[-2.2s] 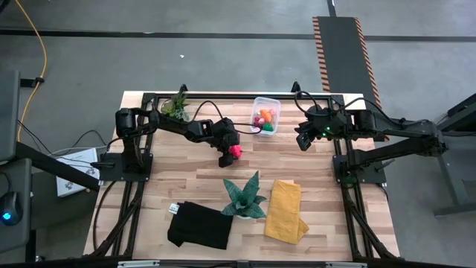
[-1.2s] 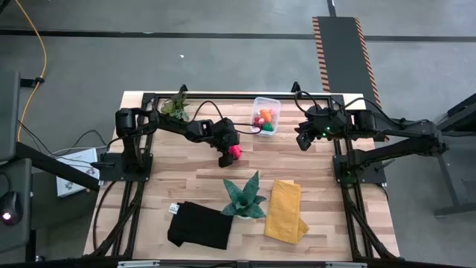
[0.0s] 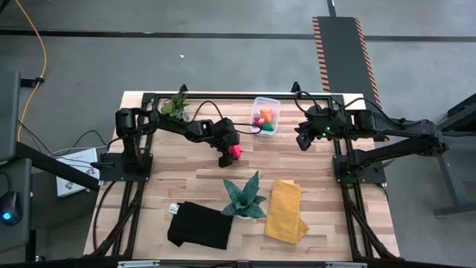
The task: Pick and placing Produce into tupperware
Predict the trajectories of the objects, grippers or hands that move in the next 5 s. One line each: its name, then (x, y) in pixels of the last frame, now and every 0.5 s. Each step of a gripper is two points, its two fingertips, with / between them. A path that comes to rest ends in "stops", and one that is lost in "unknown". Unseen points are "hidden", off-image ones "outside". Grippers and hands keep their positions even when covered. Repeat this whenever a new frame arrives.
red toy pepper: (234, 151) (235, 147) (238, 138) (242, 122) (244, 109) (245, 105) (250, 104) (255, 103) (259, 104) (261, 108) (260, 111)
robot's left gripper: (237, 148)/(238, 159) (239, 144)/(239, 155) (240, 135)/(240, 147) (247, 116)/(248, 130) (243, 100)/(246, 113) (248, 99)/(250, 112) (250, 95)/(252, 108) (258, 93)/(260, 105) (260, 101)/(263, 112) (262, 105)/(265, 115) (262, 109)/(265, 119)

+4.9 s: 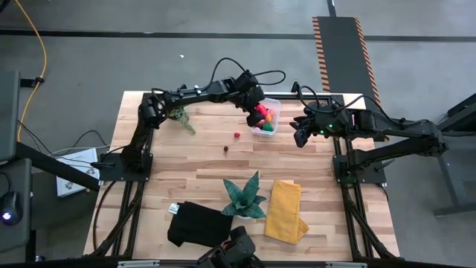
red toy pepper: (260, 111) (260, 112) (259, 113) (259, 115) (258, 121) stops
robot's left gripper: (262, 108)/(265, 118) (262, 110)/(265, 120) (261, 110)/(264, 120) (260, 111)/(263, 121) (260, 110)/(264, 122) (251, 118)/(253, 127) (256, 107)/(258, 115) (248, 111)/(249, 116) (242, 117)/(242, 118) (234, 115)/(234, 115) (220, 108)/(220, 108)

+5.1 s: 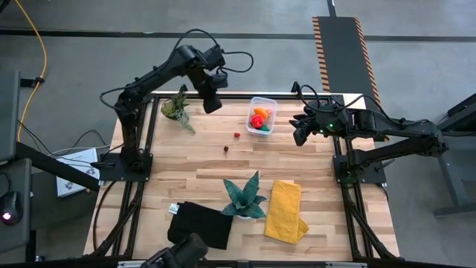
robot's left gripper: (217, 109)/(217, 109) (212, 122)/(212, 122) (207, 134)/(207, 134) (206, 142)/(206, 142) (203, 133)/(203, 133) (202, 128)/(202, 128) (205, 134)/(205, 136) (208, 129)/(209, 135) (213, 129)/(213, 135) (221, 134)/(218, 139) (219, 137)/(221, 142)
robot's right gripper: (289, 121)/(293, 117) (290, 118)/(294, 115) (292, 114)/(296, 111) stops

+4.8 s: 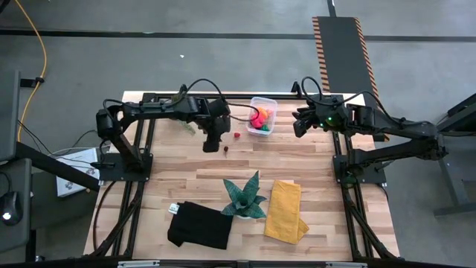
robot's left gripper: (221, 134)/(220, 141) (216, 140)/(221, 143) (216, 138)/(221, 141) (215, 147)/(221, 148) (222, 145)/(228, 145) (221, 145)/(228, 145) (221, 146)/(227, 146) (221, 144)/(227, 145) (224, 144)/(229, 145) (225, 144)/(230, 146) (226, 151)/(229, 155)
robot's right gripper: (292, 113)/(296, 110) (292, 113)/(296, 110) (293, 111)/(297, 108) (306, 125)/(307, 120) (310, 142)/(309, 137) (309, 137)/(308, 132) (309, 135)/(308, 131) (309, 135)/(308, 131) (307, 131)/(307, 126) (304, 112)/(305, 108) (299, 105)/(302, 103)

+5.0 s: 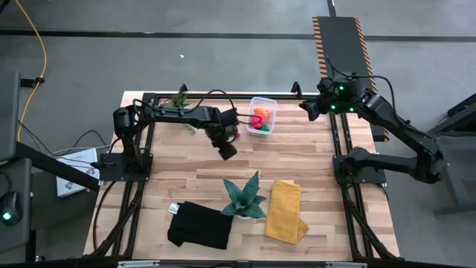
robot's left gripper: (226, 151)/(229, 155) (224, 145)/(224, 151) (225, 142)/(223, 148) (226, 143)/(228, 148) (223, 144)/(229, 146) (220, 144)/(226, 146) (222, 146)/(228, 148) (229, 141)/(232, 142) (223, 146)/(228, 147) stops
robot's right gripper: (299, 105)/(302, 103) (288, 106)/(291, 104) (281, 112)/(284, 110) (279, 115)/(282, 113) (278, 118)/(280, 115) (279, 119)/(280, 116) stops

